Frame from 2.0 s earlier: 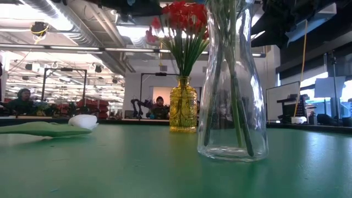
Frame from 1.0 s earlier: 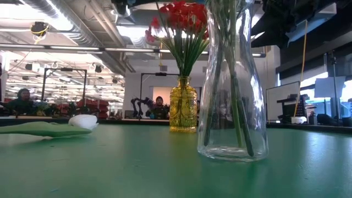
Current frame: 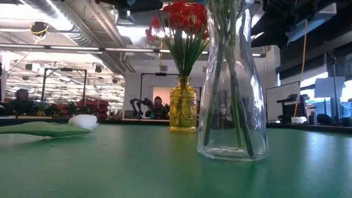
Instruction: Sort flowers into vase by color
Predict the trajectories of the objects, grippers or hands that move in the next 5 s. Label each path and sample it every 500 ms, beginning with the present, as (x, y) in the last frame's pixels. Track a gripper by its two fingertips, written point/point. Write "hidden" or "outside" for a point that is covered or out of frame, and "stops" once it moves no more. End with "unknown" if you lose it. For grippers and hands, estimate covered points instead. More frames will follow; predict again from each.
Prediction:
yellow glass vase: (183, 106) (199, 106) (202, 107) (197, 107) (193, 107) (193, 107) (186, 106) (180, 105) (178, 105) stops
bunch of red flowers: (182, 40) (195, 41) (198, 42) (196, 42) (193, 41) (193, 41) (188, 40) (184, 39) stops
dark red flower with leafy stem: (163, 26) (168, 30) (169, 32) (169, 33) (170, 32) (172, 32) (171, 35) (169, 37) (167, 41) (165, 42) (164, 42)
robot's left gripper: (161, 5)/(161, 5) (167, 16)/(167, 16) (166, 16)/(166, 16) (166, 16)/(166, 16) (169, 10)/(169, 10) (169, 11)/(169, 11) (175, 30)/(175, 30) (176, 33)/(176, 33) (167, 53)/(168, 52) (146, 43)/(146, 41) (99, 53)/(98, 43)
robot's right gripper: (248, 36)/(250, 46) (248, 36)/(250, 46) (248, 36)/(250, 46) (244, 51)/(246, 61) (232, 67)/(234, 76) (213, 72)/(214, 81) (207, 76)/(209, 85) stops

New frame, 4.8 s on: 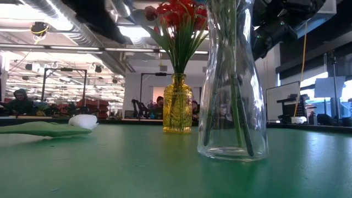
white tulip: (51, 127) (51, 127) (51, 127) (52, 127) (43, 90) (25, 28) hidden hidden hidden hidden (219, 23)
robot's left gripper: (125, 42)/(123, 37) (39, 75)/(38, 62) outside outside/(2, 146) (55, 108)/(56, 108) outside outside outside outside outside outside
robot's right gripper: (208, 76)/(209, 85) (212, 79)/(212, 88) (217, 87)/(218, 94) (218, 88)/(218, 95) (259, 89)/(259, 95) (265, 59)/(264, 67) (295, 16)/(288, 30) outside/(303, 8) outside/(321, 20) (344, 4)/(320, 27) (340, 4)/(318, 27)

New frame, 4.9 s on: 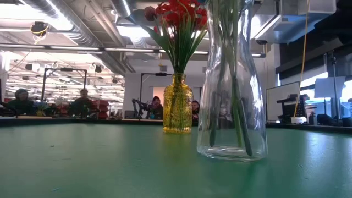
white tulip: (221, 19) (209, 40) (203, 63) (201, 71) stops
clear glass vase with flowers: (231, 84) (214, 84) (209, 84) stops
robot's left gripper: outside outside outside outside outside outside outside outside (82, 22)/(82, 22) (77, 31)/(77, 31) (77, 31)/(76, 31)
robot's right gripper: (342, 4)/(319, 27) (331, 6)/(313, 26) (331, 6)/(313, 26) (331, 6)/(313, 26) (330, 6)/(312, 26) (301, 17)/(289, 31) (281, 22)/(278, 26) (292, 26)/(291, 27) (284, 42)/(284, 42) (284, 47)/(284, 47) (284, 48)/(284, 48)

